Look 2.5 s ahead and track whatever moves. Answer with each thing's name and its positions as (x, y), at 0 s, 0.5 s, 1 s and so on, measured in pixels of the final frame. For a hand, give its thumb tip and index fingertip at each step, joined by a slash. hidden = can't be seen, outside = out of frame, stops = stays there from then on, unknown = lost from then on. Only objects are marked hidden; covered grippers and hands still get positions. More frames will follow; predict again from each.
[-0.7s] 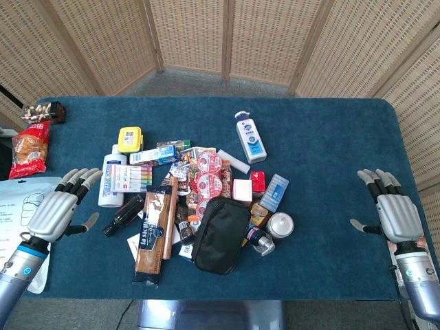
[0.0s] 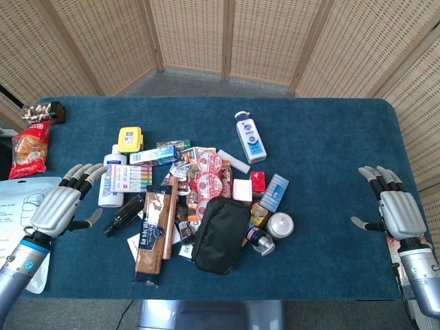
left hand: (102, 209)/(107, 168) (93, 217)/(98, 175) (90, 220)/(96, 179) (87, 220)/(92, 179) (79, 219)/(83, 177) (83, 218)/(87, 176)
right hand: (351, 218)/(359, 168) (340, 230)/(346, 182) (316, 247)/(315, 201) (294, 247)/(290, 202) (278, 238)/(275, 195) (281, 234)/(279, 203)

